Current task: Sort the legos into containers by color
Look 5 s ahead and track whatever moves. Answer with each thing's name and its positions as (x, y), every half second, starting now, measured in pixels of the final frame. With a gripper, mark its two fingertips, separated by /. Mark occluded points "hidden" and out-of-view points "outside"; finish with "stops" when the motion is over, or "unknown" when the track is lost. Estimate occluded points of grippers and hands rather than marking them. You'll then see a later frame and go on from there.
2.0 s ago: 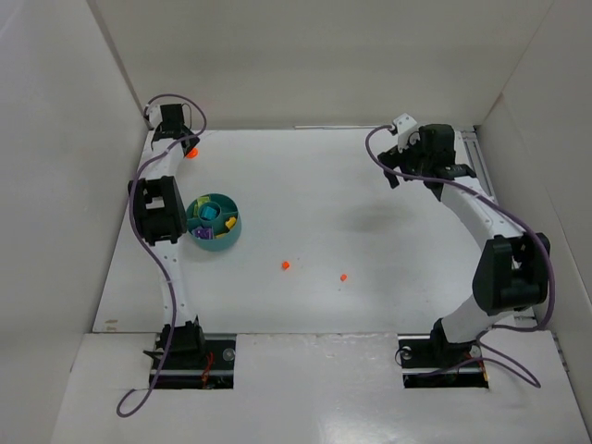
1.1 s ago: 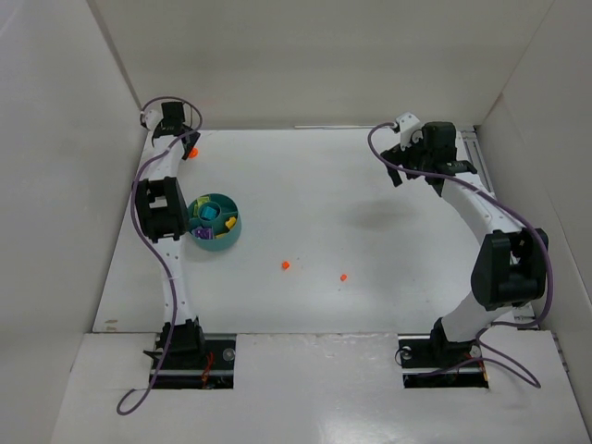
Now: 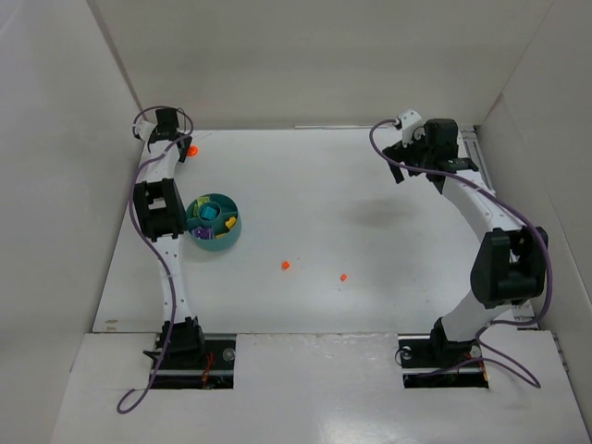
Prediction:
round orange lego piece: (191, 151) (192, 151) (194, 151) (195, 150) (196, 150) (204, 154) (216, 162) (235, 172) (249, 187) (257, 199) (257, 199)
robot's left gripper: (184, 156)/(187, 147) (187, 155)/(189, 151) (189, 158)/(191, 157) (183, 151)/(190, 141) (190, 146)/(198, 134) (198, 144)/(206, 134) (211, 158)/(217, 152) (229, 165)/(235, 161) (251, 183)/(257, 181) (249, 189)/(256, 186) (248, 195)/(254, 193)
robot's right gripper: (392, 168)/(419, 152) (389, 170)/(415, 154) (388, 170)/(413, 154) (387, 168)/(412, 152) (390, 158)/(415, 142) (391, 161)/(416, 145) (387, 160)/(412, 144) (385, 164)/(409, 148) (385, 164)/(408, 147) (382, 165)/(404, 147) (380, 167)/(402, 150)

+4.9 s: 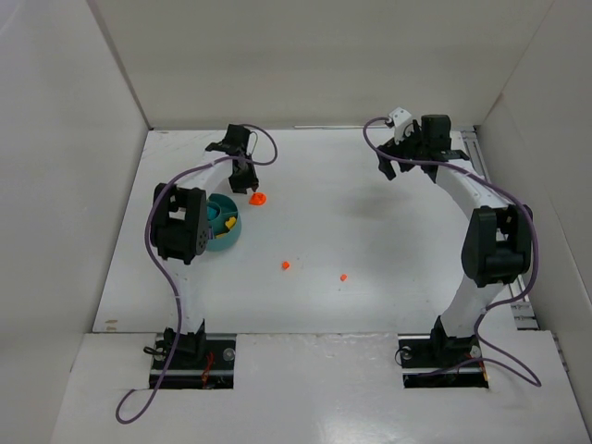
round orange lego piece: (257, 199) (257, 199) (257, 199) (261, 199) (265, 198) (265, 198) (265, 198) (265, 198) (264, 195) (259, 186) (245, 191)
robot's left gripper: (248, 192)/(255, 191) (253, 196)/(259, 195) (252, 196)/(256, 195) (257, 197)/(259, 196) (262, 193)/(264, 193) (260, 179)/(266, 178) (258, 195)/(267, 193) (259, 198)/(265, 196) (261, 197)/(264, 196) (258, 179)/(261, 179) (241, 188)/(244, 187)
robot's right gripper: (380, 167)/(402, 150) (380, 167)/(402, 150) (380, 172)/(402, 155) (383, 173)/(405, 156) (387, 177)/(408, 160) stops

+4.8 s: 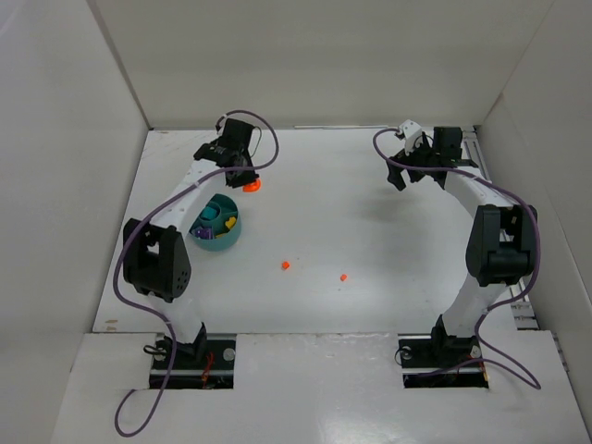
round orange lego piece: (251, 185) (236, 201) (233, 203) (233, 203) (232, 203) (228, 207) (226, 210) hidden (226, 210) stops
robot's left gripper: (246, 183)/(249, 182) (231, 201)/(234, 200) (225, 199)/(228, 198) (225, 203)/(231, 200) (226, 202)/(228, 201) (222, 199)/(226, 197) (223, 197)/(234, 193) (257, 195)/(291, 194) (272, 259)/(296, 260) (279, 263)/(294, 264) (286, 263)/(292, 263)
robot's right gripper: (389, 178)/(409, 161) (386, 178)/(407, 161) (386, 180)/(406, 163) (386, 180)/(406, 163) (386, 180)/(406, 163) (386, 180)/(406, 162) (386, 180)/(406, 162) (381, 178)/(404, 158) (390, 214)/(418, 198) (393, 221)/(421, 206) (394, 221)/(423, 205)

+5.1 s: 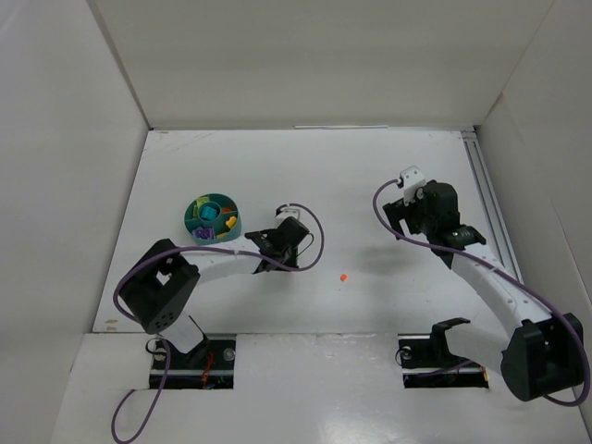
robot's left gripper: (286, 263)/(292, 264) (259, 216)/(265, 215) (224, 188)/(230, 186) (219, 196)/(229, 192) (213, 192)/(247, 179) (242, 215)/(275, 207) (247, 228)/(280, 220) (245, 227)/(279, 219) (241, 226)/(274, 216) (208, 241)/(234, 215) (186, 246)/(204, 213)
robot's right gripper: (394, 220)/(423, 205) (395, 220)/(424, 204) (397, 220)/(426, 204) (398, 220)/(427, 204) (373, 246)/(396, 225) (343, 283)/(355, 264) (340, 282)/(349, 271) (340, 278)/(346, 272) (343, 278)/(346, 274) (292, 228)/(295, 223) (229, 202)/(230, 197)

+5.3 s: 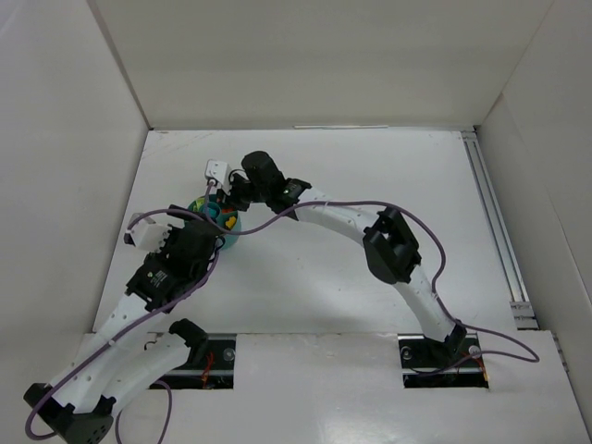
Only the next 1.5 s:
robot's left gripper: (183, 246)/(201, 213) (183, 246)/(200, 213) (193, 236)/(215, 207) (222, 222)/(254, 206)
robot's right gripper: (219, 201)/(220, 197) (216, 208)/(220, 191) (277, 197)/(292, 167) (369, 229)/(398, 207)

